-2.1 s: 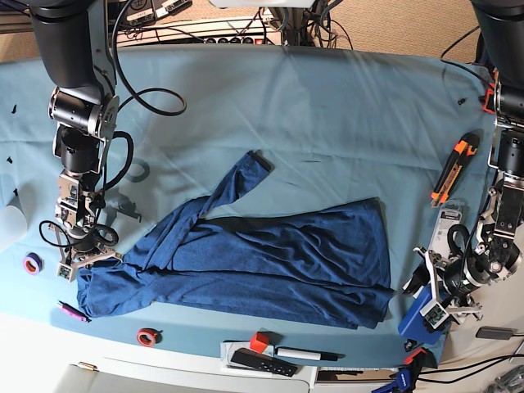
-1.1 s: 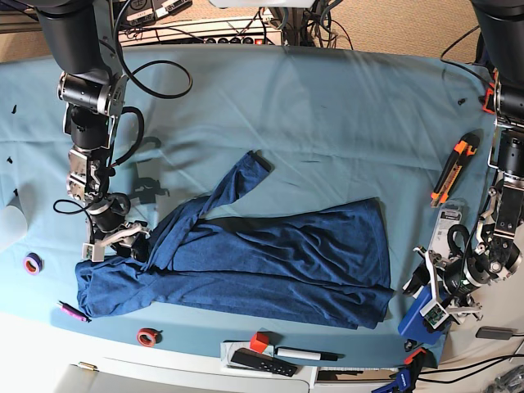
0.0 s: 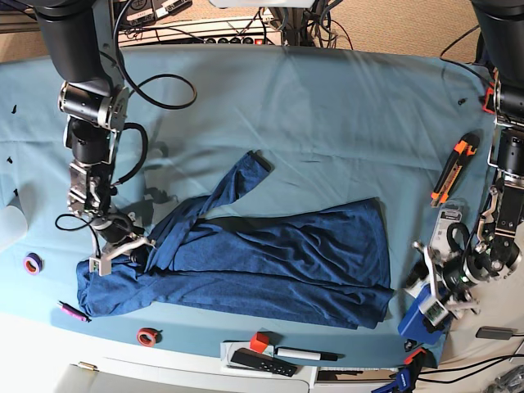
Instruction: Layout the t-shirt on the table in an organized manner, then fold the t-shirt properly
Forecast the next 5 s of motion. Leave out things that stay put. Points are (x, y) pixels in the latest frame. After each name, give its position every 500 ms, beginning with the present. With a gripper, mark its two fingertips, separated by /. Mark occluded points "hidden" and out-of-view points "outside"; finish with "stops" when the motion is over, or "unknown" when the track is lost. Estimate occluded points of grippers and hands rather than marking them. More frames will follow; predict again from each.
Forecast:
blue long-sleeved t-shirt: (250, 262) (248, 263) (248, 263) (247, 262) (246, 262) (245, 261) (237, 256) (235, 254) (239, 256) (246, 262) (247, 267)
robot's left gripper: (426, 315)/(406, 295) (387, 265)/(372, 239) (379, 224)/(367, 198) (373, 227)/(361, 203) (374, 225)/(367, 213) (376, 220)/(375, 218) (375, 212)/(374, 210) (371, 192)/(369, 190) (365, 196)/(364, 195) (361, 197)/(360, 196) (361, 197)/(359, 195)
robot's right gripper: (153, 255)/(152, 254) (125, 232)/(124, 232) (125, 230)/(124, 230) (125, 230)/(124, 230) (125, 230)/(124, 230) (118, 220)/(118, 220) (92, 197)/(91, 197) (114, 172)/(114, 172) (134, 246)/(133, 247) (151, 379)/(150, 379) (147, 339)/(133, 340)

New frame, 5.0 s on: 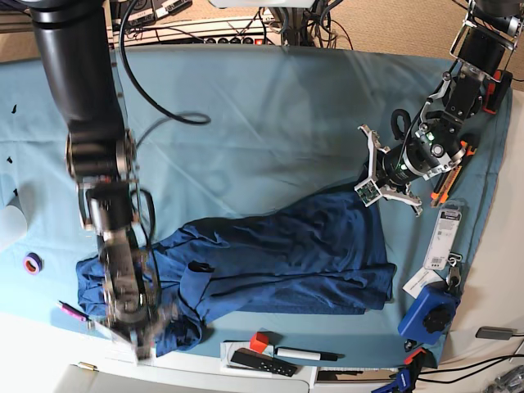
blue long-sleeved t-shirt: (247, 267) (247, 267) (247, 267) (247, 267) (247, 267) (247, 267) (247, 267) (240, 265) (225, 262) (221, 262) (210, 246)
robot's left gripper: (361, 197)/(359, 195) (361, 197)/(360, 195) (357, 195)/(356, 193) (356, 195)/(355, 193) (357, 195)/(355, 193) (357, 195)/(355, 193) (357, 195)/(355, 193) (357, 195)/(355, 193) (356, 212)/(355, 210) (382, 223)/(380, 221) (385, 212)/(384, 210)
robot's right gripper: (147, 339)/(133, 340) (76, 268)/(63, 266) (94, 261)/(84, 251) (109, 272)/(100, 262) (106, 272)/(97, 261) (108, 268)/(100, 257) (116, 258)/(115, 258) (91, 275)/(91, 275) (86, 238)/(86, 238) (111, 226)/(110, 226) (78, 223)/(78, 223)

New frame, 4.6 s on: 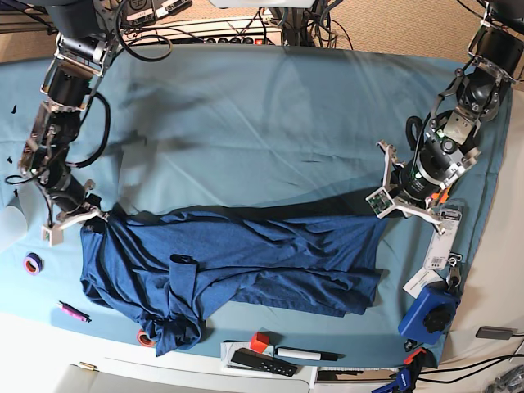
blue long-sleeved t-shirt: (221, 262) (208, 242) (203, 222) (206, 207) (209, 202) (210, 201) (210, 201) (206, 201) (213, 196) stops
robot's left gripper: (384, 222)/(382, 221) (386, 212)/(385, 211) (399, 196)/(398, 194) (395, 154)/(394, 153) (398, 142)/(397, 141) (386, 150)/(385, 148) (377, 159)/(376, 158) (381, 161)/(380, 159) (414, 154)/(413, 152) (403, 150)/(401, 149) (408, 132)/(406, 131)
robot's right gripper: (110, 226)/(109, 225) (64, 217)/(63, 217) (42, 177)/(42, 177) (55, 166)/(54, 166) (61, 158)/(61, 158) (73, 151)/(73, 151) (61, 170)/(60, 170) (42, 179)/(41, 179) (74, 149)/(74, 149) (78, 149)/(77, 149) (71, 134)/(71, 134)

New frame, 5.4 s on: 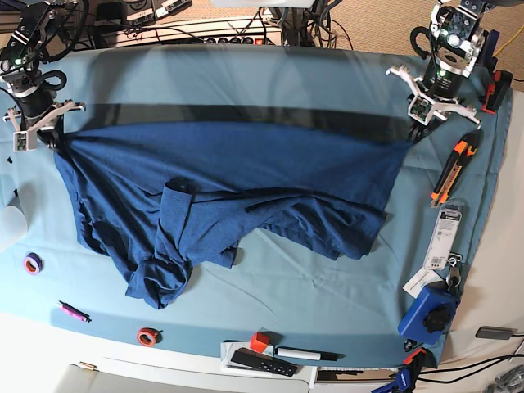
blue long-sleeved t-shirt: (213, 192) (211, 190) (211, 182) (211, 173) stops
robot's left gripper: (417, 147)/(415, 146) (414, 148)/(412, 147) (418, 128)/(416, 126) (422, 125)/(420, 124) (422, 125)/(420, 124) (433, 134)/(410, 117) (421, 190)/(399, 173) (300, 195)/(285, 170) (192, 186)/(182, 160) (180, 204)/(171, 180) (171, 222)/(170, 220)
robot's right gripper: (65, 144)/(64, 144) (77, 143)/(76, 143) (75, 122)/(74, 122) (71, 110)/(70, 110) (78, 106)/(77, 106) stops

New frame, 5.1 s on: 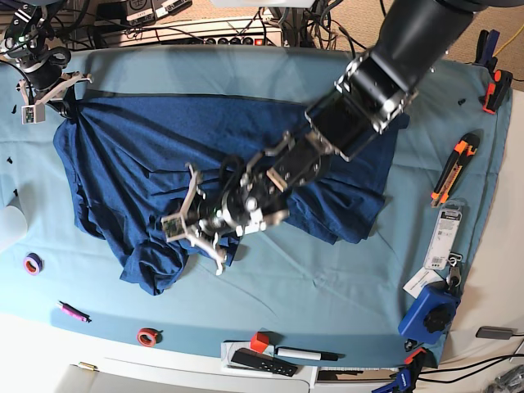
blue long-sleeved t-shirt: (210, 171) (209, 175) (211, 182) (211, 182) (211, 182) (211, 182) (211, 182) (211, 182) (212, 183) (212, 184) (215, 191)
robot's left gripper: (169, 238)/(168, 235) (197, 369)/(196, 367) outside/(291, 380) (269, 288)/(252, 267) (238, 261)/(222, 239) (220, 250)/(219, 249) (230, 257)/(222, 240) (229, 244)/(228, 244) (238, 286)/(237, 286) (289, 331)/(289, 331) (369, 374)/(368, 374)

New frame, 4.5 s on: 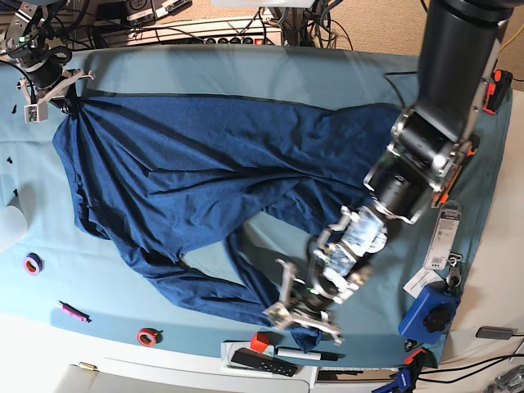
blue long-sleeved t-shirt: (212, 183) (214, 191) (217, 198) (215, 197) (213, 193) (213, 192) (213, 191) (213, 191) (213, 189) (212, 190) (201, 194)
robot's left gripper: (284, 329)/(283, 329) (364, 372)/(364, 371) outside outside (354, 309)/(344, 299) (290, 230)/(282, 212) (276, 185)/(269, 166) (317, 186)/(309, 164) (349, 166)/(341, 143) (350, 149)/(349, 144) (300, 184)/(299, 182)

